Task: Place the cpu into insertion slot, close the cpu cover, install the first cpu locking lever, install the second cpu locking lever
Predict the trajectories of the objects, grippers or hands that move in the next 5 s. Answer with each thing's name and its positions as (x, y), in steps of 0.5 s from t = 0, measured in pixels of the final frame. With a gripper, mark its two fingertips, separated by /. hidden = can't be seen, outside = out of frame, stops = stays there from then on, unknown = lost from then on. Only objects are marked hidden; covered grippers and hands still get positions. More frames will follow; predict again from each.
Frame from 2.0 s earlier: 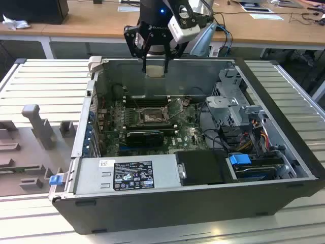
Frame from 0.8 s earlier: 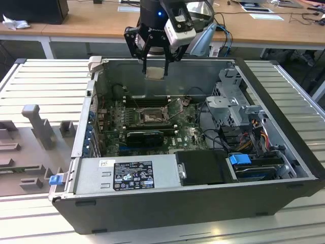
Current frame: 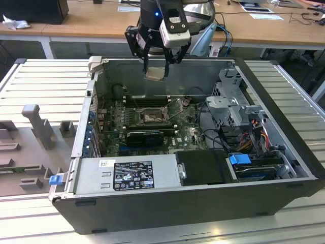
gripper: (165, 75)/(148, 72) (165, 76)/(148, 72) (166, 77)/(149, 72) (166, 77)/(149, 72) (166, 77)/(150, 72) (166, 78)/(151, 72) (166, 79)/(152, 72) (166, 79)/(153, 72) (166, 80)/(154, 72) stops

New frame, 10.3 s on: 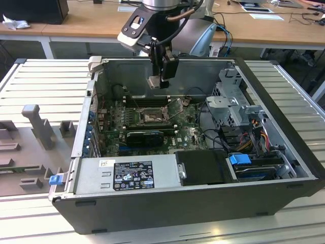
square silver CPU: (158, 81) (157, 82) (157, 82) (156, 83) (156, 83) (155, 84) (155, 85) (154, 86) stops
gripper: (164, 88)/(157, 78) (163, 88)/(157, 78) (163, 89)/(157, 78) (162, 90)/(157, 79) (162, 90)/(156, 80) (162, 91)/(156, 80) (161, 92)/(156, 81) (161, 92)/(156, 81) stops

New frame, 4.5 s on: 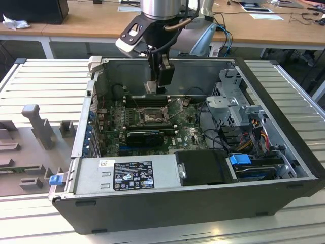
square silver CPU: (154, 87) (154, 88) (153, 88) (153, 89) (153, 90) (152, 92) (152, 93) (152, 95) (152, 96) stops
gripper: (160, 94)/(155, 83) (160, 94)/(155, 83) (159, 95)/(155, 84) (159, 96)/(155, 85) (159, 97)/(155, 86) (158, 98)/(154, 87) (158, 101)/(154, 90) (157, 102)/(154, 91) (157, 103)/(154, 92) stops

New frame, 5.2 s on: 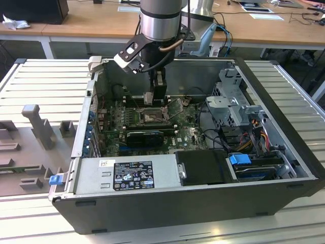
square silver CPU: (152, 98) (154, 100) (154, 102) (154, 104) (154, 107) (153, 108) (153, 110) (153, 112) (153, 113) stops
black computer monitor: hidden hidden (321, 15) (318, 15) (316, 15) (316, 15) (315, 15) (313, 15) stops
gripper: (156, 106)/(155, 94) (156, 107)/(155, 96) (158, 109)/(156, 97) (158, 112)/(156, 101) (157, 114)/(156, 103) (157, 114)/(155, 103) (156, 116)/(154, 105) (155, 119)/(154, 108) (155, 120)/(154, 109) stops

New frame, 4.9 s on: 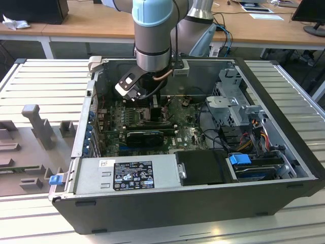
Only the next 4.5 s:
gripper: (154, 121)/(152, 111) (154, 121)/(152, 111) (154, 121)/(153, 111) (155, 122)/(153, 111) (155, 122)/(154, 111) (155, 122)/(154, 112) (155, 123)/(154, 111) (155, 121)/(154, 109) (155, 118)/(154, 110) (155, 114)/(155, 113)

